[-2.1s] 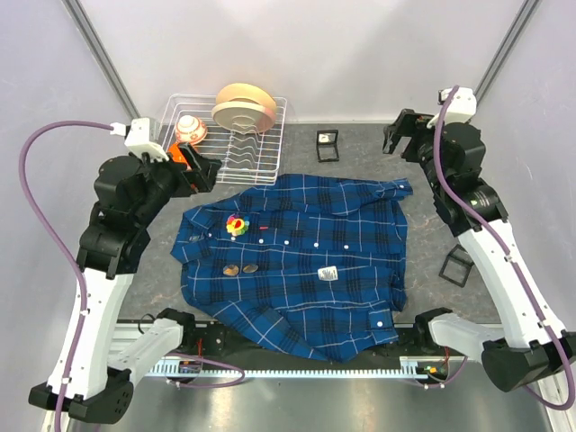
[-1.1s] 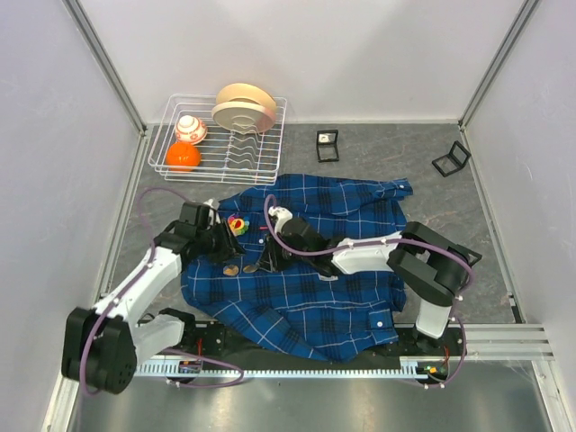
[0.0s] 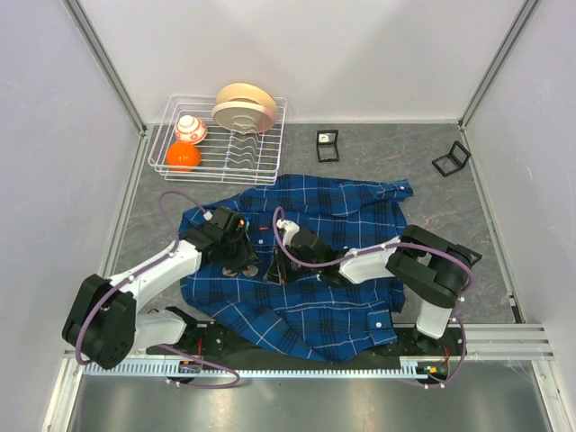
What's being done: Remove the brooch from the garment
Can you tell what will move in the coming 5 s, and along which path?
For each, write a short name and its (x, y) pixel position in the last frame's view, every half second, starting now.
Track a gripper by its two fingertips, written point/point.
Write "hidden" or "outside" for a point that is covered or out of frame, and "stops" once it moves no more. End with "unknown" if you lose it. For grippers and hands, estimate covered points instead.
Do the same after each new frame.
left gripper: (243, 273)/(256, 266) (245, 273)/(257, 269) (244, 273)/(255, 273) (243, 275)/(254, 274) (242, 279)/(252, 276) (241, 283)/(251, 278) stops
right gripper: (277, 283)/(265, 279) (278, 285)/(266, 281) (279, 285)/(268, 282) (277, 282)/(265, 279) (270, 274)/(258, 271) (265, 271)/(253, 268) (262, 275)/(250, 273) (260, 278)/(248, 276) (258, 278)/(247, 276) stops

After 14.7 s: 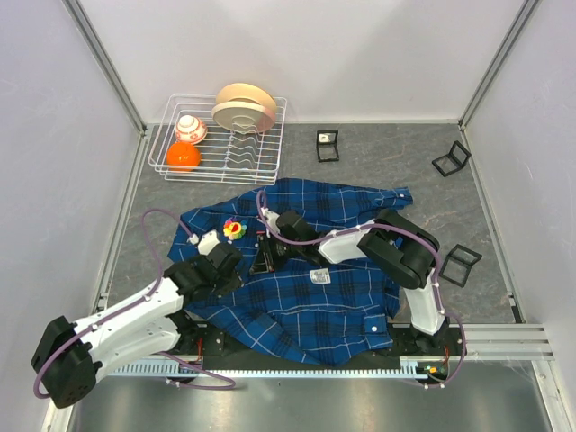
left gripper: (239, 285)/(242, 278) (239, 284)/(242, 277) (240, 284)/(242, 277) (241, 284)/(244, 277) (241, 284)/(244, 278) (240, 284)/(244, 278) (239, 284)/(245, 277) (239, 283)/(245, 277) (238, 286)/(244, 279) (236, 279)/(245, 276) (227, 279)/(237, 277)
right gripper: (258, 274)/(249, 272) (252, 274)/(244, 272) (251, 274)/(243, 272) (252, 275)/(245, 274) (249, 277)/(245, 274) (248, 277)/(243, 274) (246, 275)/(241, 271) (248, 274)/(241, 270) (256, 274)/(246, 271) (260, 271)/(250, 268) (275, 262)/(267, 256)

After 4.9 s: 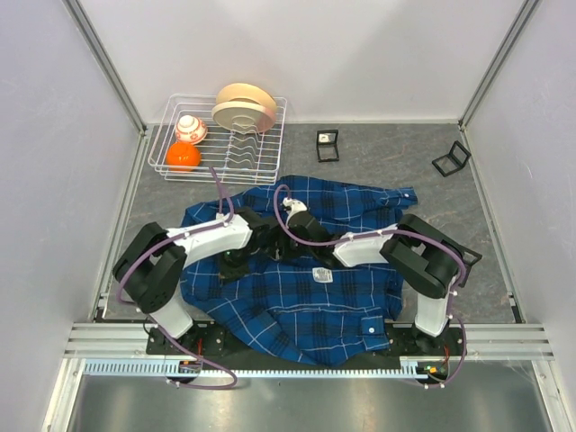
round brooch with white back: hidden hidden (292, 257) (289, 263) (285, 256) (282, 252) stops
left gripper: (223, 280)/(234, 278) (251, 273)/(258, 271) (278, 267)/(281, 263) (282, 271)/(284, 268) (278, 265)/(280, 261) (276, 262)/(278, 257) stops
right gripper: (274, 261)/(265, 256) (286, 267)/(284, 256) (299, 274)/(303, 256) (300, 268)/(303, 251) (295, 262)/(296, 247) (287, 255)/(286, 244) (285, 256)/(285, 246) (284, 255)/(285, 248) stops

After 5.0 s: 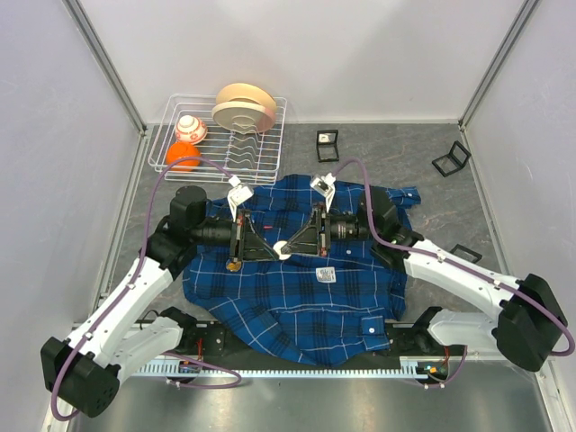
round brooch with white back: (282, 249) (283, 248) (283, 246) (279, 242) (274, 225) hidden hidden hidden (342, 193) (391, 168) (335, 143)
left gripper: (277, 259)/(279, 255) (278, 257)/(280, 253) (278, 256)/(279, 252) (275, 253)/(276, 248) (270, 234)/(269, 230) (277, 214)/(275, 209) (287, 205)/(284, 201) (291, 204)/(289, 200) (273, 234)/(284, 218) stops
right gripper: (281, 252)/(283, 247) (282, 248)/(284, 245) (281, 245)/(282, 241) (289, 238)/(281, 231) (296, 214)/(277, 205) (287, 205)/(276, 198) (285, 207)/(280, 201) (287, 206)/(284, 202) (342, 198)/(340, 193) (393, 173)/(392, 167) (338, 148)/(336, 143)

